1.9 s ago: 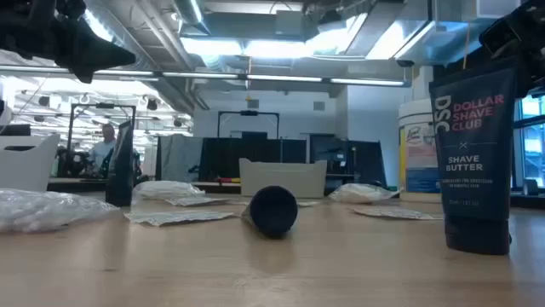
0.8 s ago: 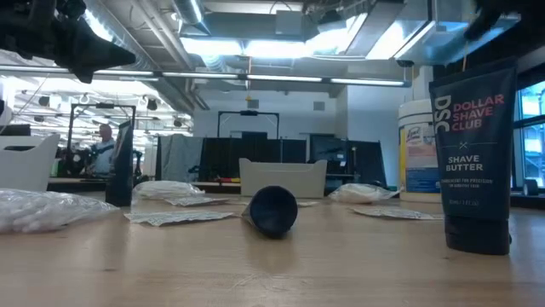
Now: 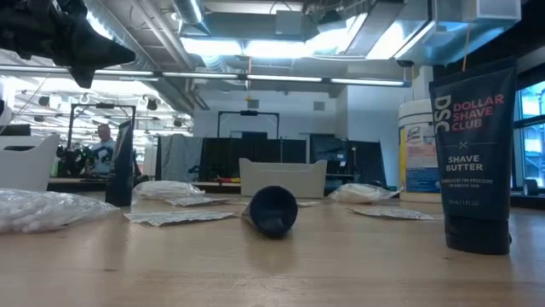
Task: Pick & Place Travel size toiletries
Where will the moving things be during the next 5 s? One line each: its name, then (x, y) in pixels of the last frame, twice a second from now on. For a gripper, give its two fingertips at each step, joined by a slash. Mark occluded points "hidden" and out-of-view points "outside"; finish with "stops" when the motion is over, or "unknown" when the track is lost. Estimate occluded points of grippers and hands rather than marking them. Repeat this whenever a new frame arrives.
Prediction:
robot's right gripper: outside outside outside outside outside (473, 2)/(473, 2) outside outside (458, 4)/(460, 32) (467, 48)/(469, 68) (471, 55)/(474, 76)

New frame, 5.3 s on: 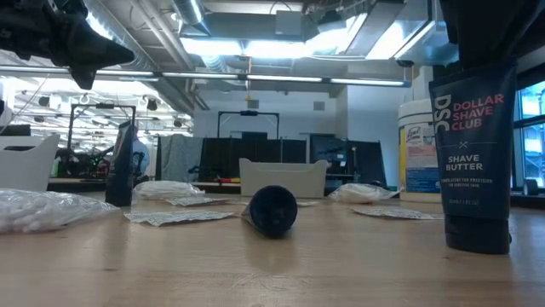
dark blue shave butter tube: (474, 155) (474, 155) (467, 156) (450, 154) (376, 128) (326, 96) (308, 107) (305, 116) (307, 120) (308, 123) (308, 135)
robot's left gripper: (132, 59)/(132, 58) (132, 59)/(132, 58) (132, 59)/(132, 58) (135, 64)/(135, 64) (134, 69)/(134, 68) stops
robot's right gripper: (474, 64)/(476, 84) (481, 86)/(481, 97) (482, 94)/(482, 95) (452, 103)/(452, 103) (383, 84)/(383, 84) (335, 72)/(336, 72) (314, 91)/(314, 91) (312, 105)/(312, 105) (310, 87)/(310, 87) (313, 102)/(313, 102) (312, 123)/(312, 123)

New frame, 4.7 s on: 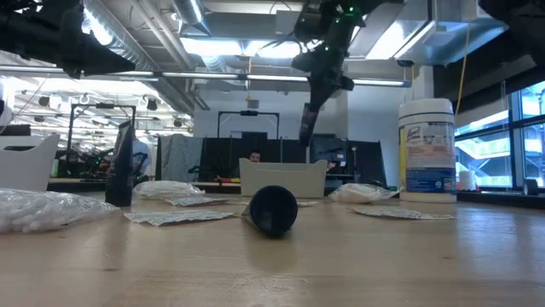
dark blue shave butter tube: (308, 125) (308, 142) (307, 159) (301, 173) (301, 174) (313, 173) stops
robot's right gripper: (312, 112)/(312, 112) (312, 129)/(312, 129) (310, 145)/(310, 145) (304, 157)/(305, 157) (305, 162)/(305, 162) (316, 158)/(316, 158) (314, 158)/(315, 158) (312, 157)/(317, 157) (311, 151)/(317, 152) (308, 107)/(313, 109) (303, 52)/(304, 52)

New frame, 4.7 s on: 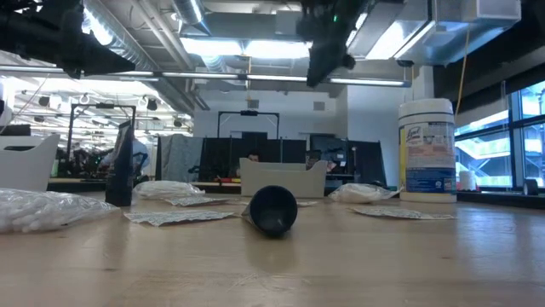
robot's right gripper: (307, 84)/(310, 85) (301, 39)/(302, 40) outside outside (375, 9)/(370, 20) (407, 70)/(403, 73) (411, 98)/(409, 98) (408, 146)/(402, 138) (405, 175)/(397, 161) (404, 197)/(392, 177) (397, 203)/(389, 186)

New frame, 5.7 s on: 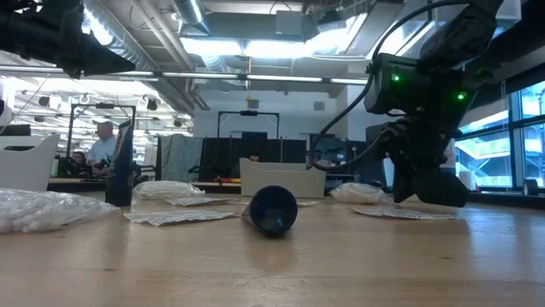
clear plastic vanity pack bag: (361, 194) (356, 186) (352, 178) (395, 148) (439, 104) (489, 60) hidden hidden hidden hidden hidden
flat white printed packet: (401, 213) (401, 213) (401, 213) (413, 215) (422, 216) stops
robot's right gripper: (395, 200)/(394, 197) (394, 197)/(394, 197) (382, 158)/(382, 158) (395, 110)/(395, 110) (423, 78)/(423, 78) (477, 13)/(477, 13) outside outside outside outside outside

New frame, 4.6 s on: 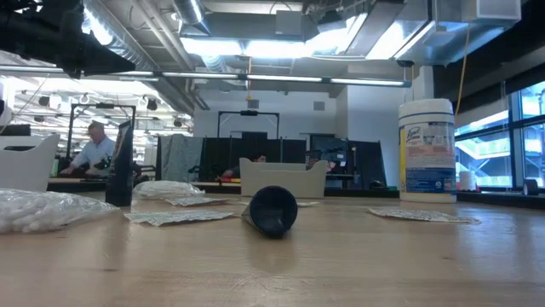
robot's right gripper: outside outside outside outside outside/(542, 25) outside/(433, 11) outside/(374, 2) outside/(356, 4) (354, 19)/(348, 32) (356, 68)/(355, 70) (393, 57)/(392, 58)

